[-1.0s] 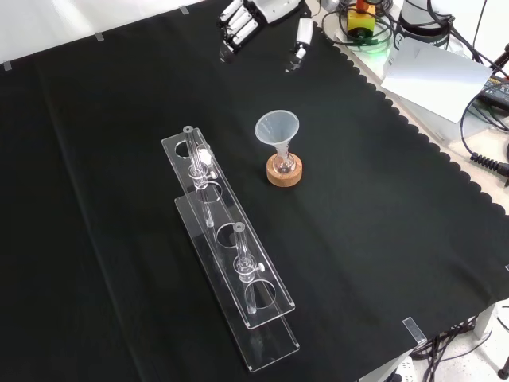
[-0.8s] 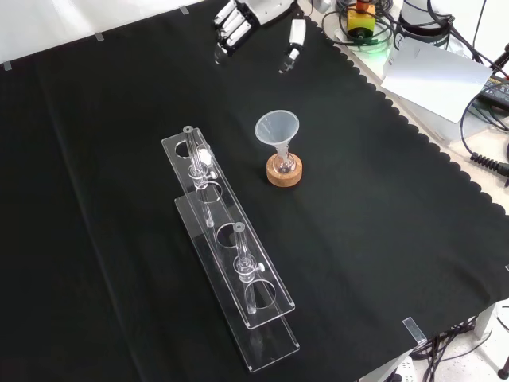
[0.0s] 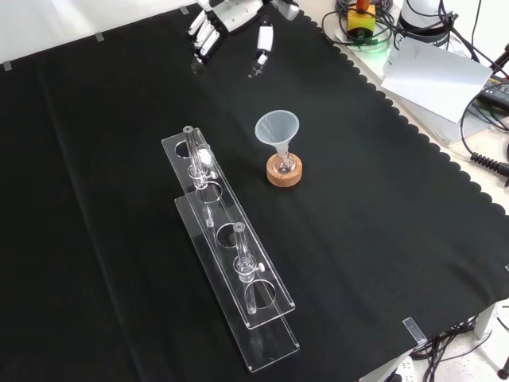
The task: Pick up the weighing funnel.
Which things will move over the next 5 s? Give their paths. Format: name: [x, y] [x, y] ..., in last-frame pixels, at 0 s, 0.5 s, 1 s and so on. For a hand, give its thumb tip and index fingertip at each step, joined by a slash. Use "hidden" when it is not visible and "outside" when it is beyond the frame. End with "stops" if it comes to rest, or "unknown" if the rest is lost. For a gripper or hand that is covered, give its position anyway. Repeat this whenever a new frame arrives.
white five-fingered robot hand: [252, 75]/[196, 71] [242, 85]/[187, 82] [234, 103]/[181, 101] [231, 128]/[180, 128] [230, 136]/[182, 136] [230, 142]/[182, 142] [228, 147]/[181, 148] [227, 148]/[181, 150] [227, 150]/[181, 151] [225, 151]/[181, 152] [225, 154]/[181, 154]

